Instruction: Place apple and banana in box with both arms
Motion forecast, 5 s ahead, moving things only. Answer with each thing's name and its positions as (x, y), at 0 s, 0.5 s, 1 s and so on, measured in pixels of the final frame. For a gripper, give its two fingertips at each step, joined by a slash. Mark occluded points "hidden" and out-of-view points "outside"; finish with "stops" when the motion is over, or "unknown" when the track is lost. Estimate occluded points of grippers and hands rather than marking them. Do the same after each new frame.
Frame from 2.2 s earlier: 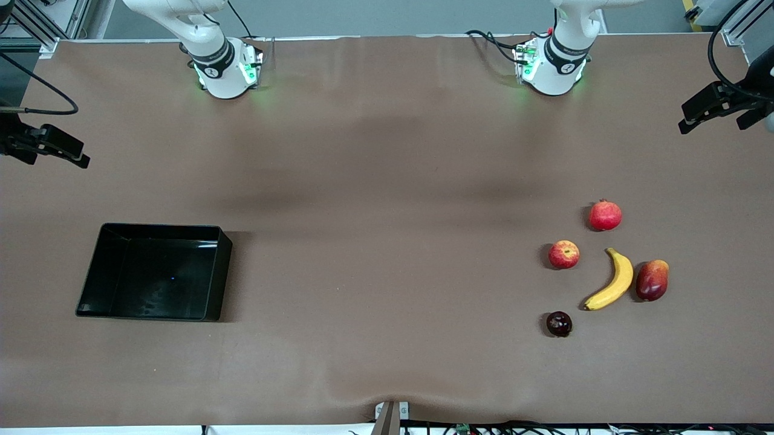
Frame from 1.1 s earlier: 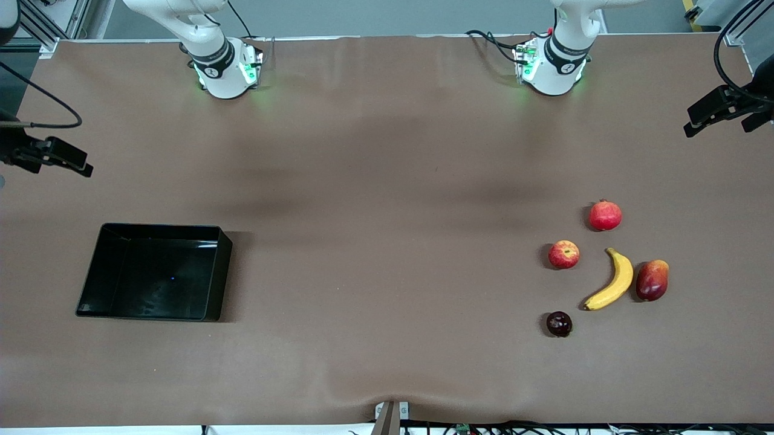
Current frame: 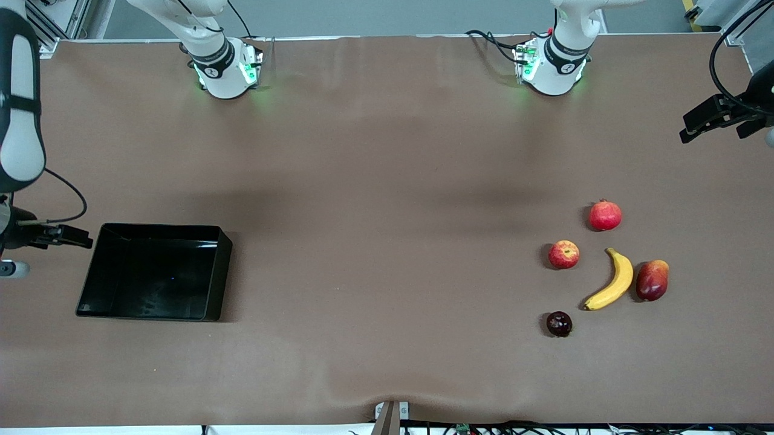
black box: (155, 272) (155, 272) (155, 272) (155, 272) (155, 272) (156, 272) (170, 272) (192, 273) (265, 273) (329, 268) (373, 259)
robot's right gripper: (46, 245)/(87, 245) (53, 255)/(91, 257) (69, 265)/(103, 266) (86, 271)/(116, 270) (98, 272)/(111, 271) (104, 273)/(104, 273) (95, 280)/(95, 280) (131, 282)/(131, 282) (207, 277)/(208, 277) (274, 261)/(275, 261) (321, 248)/(322, 248)

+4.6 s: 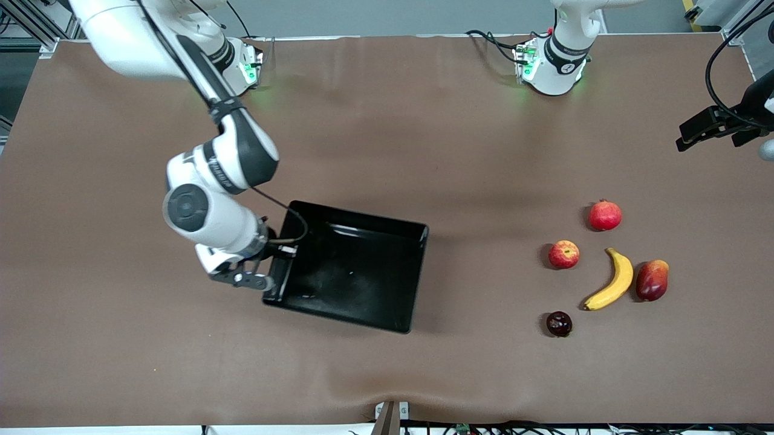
black box: (347, 266) (384, 256) (405, 249) stops
robot's right gripper: (286, 255)/(287, 255) (332, 247)/(333, 248) (347, 243)/(348, 243) (349, 242)/(352, 243) (334, 245)/(361, 249) (314, 254)/(348, 259) (244, 274)/(280, 280) (177, 264)/(217, 264) (113, 229)/(155, 227) (72, 185)/(117, 183) (29, 143)/(78, 143)

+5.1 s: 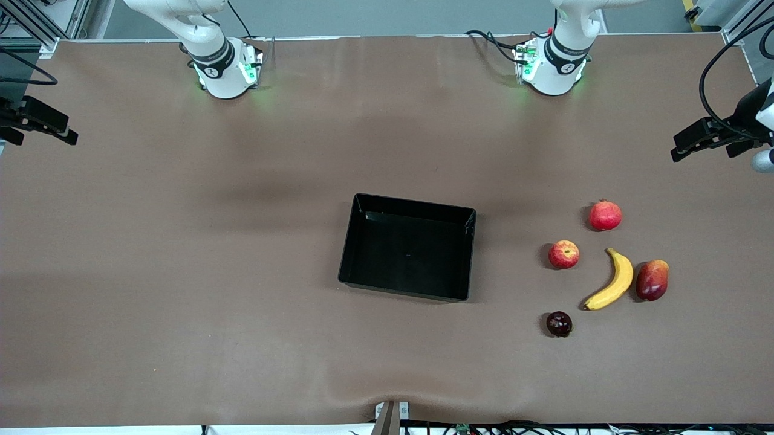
robot's left gripper: (675, 158)/(726, 154) (675, 158)/(726, 154) (670, 166)/(720, 162) (669, 170)/(719, 166) (667, 170)/(717, 166) (658, 169)/(708, 167) (658, 169)/(709, 167) (654, 174)/(704, 172) (652, 177)/(701, 175) (649, 184)/(698, 182) (645, 193)/(694, 191)

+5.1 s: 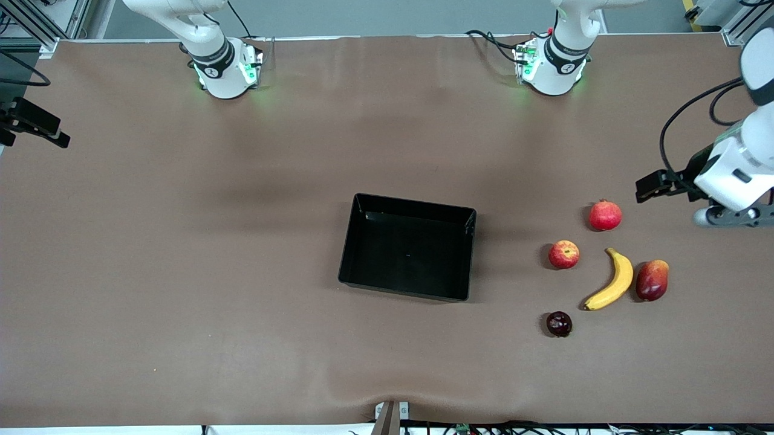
red-yellow apple: (564, 254) (564, 254) (564, 254) (564, 254) (564, 254) (564, 256) (565, 263) (554, 270) (542, 268) (530, 268) (505, 261)
robot's left gripper: (640, 199)/(687, 198) (600, 225)/(646, 225) (557, 255)/(598, 254) (552, 262)/(589, 263) (547, 257)/(581, 258) (551, 254)/(582, 254) (553, 260)/(581, 260) (541, 268)/(572, 270) (526, 261)/(559, 264) (513, 260)/(547, 264) (494, 254)/(528, 260)

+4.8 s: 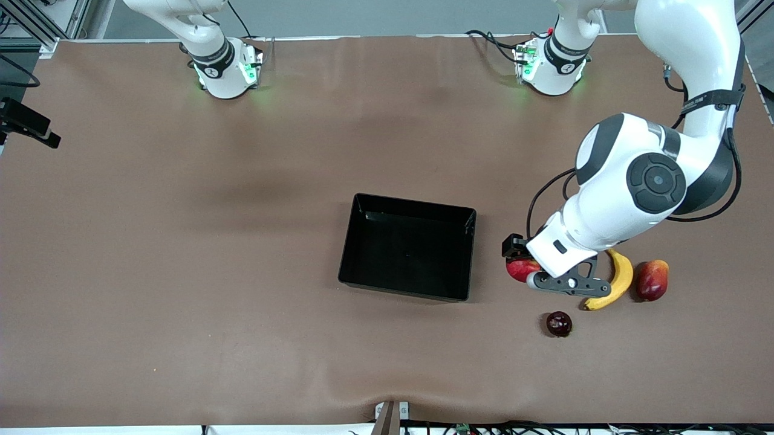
red-yellow apple: (522, 267) (493, 256) hidden hidden hidden hidden (432, 248) stops
robot's left gripper: (508, 259)/(542, 264) (468, 244)/(501, 250) (433, 246)/(462, 248) (429, 243)/(456, 244) (421, 244)/(447, 245) (417, 249)/(450, 249) (456, 260)/(497, 257) (569, 264)/(612, 251) (585, 262)/(627, 250) (599, 281)/(640, 276) (624, 284)/(664, 291)

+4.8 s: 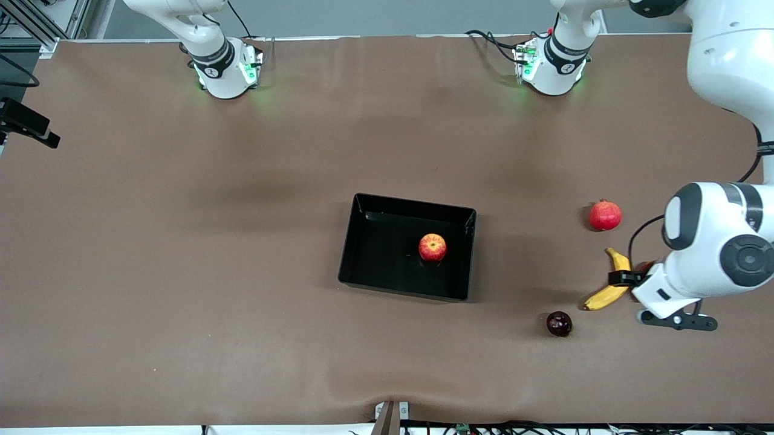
yellow banana: (614, 280) (614, 280) (613, 281) (610, 282) (611, 284) (622, 287) (620, 273) (568, 262) (482, 250) (425, 248) (403, 247)
robot's left gripper: (617, 283)/(659, 287) (609, 279)/(645, 290) (602, 279)/(631, 295) (601, 283)/(622, 296) (605, 290)/(617, 299) (616, 294)/(630, 305) (622, 278)/(637, 289) (564, 268)/(581, 277) (473, 253)/(489, 255) (423, 253)/(438, 251) (401, 249)/(415, 246)
robot's right gripper: (4, 140)/(55, 143) (4, 140)/(55, 143) (2, 139)/(53, 143) (2, 139)/(53, 143) (1, 139)/(52, 143) (1, 139)/(52, 143) (1, 139)/(52, 143) outside/(51, 143) outside/(51, 143) (1, 139)/(52, 143) (20, 141)/(71, 142)

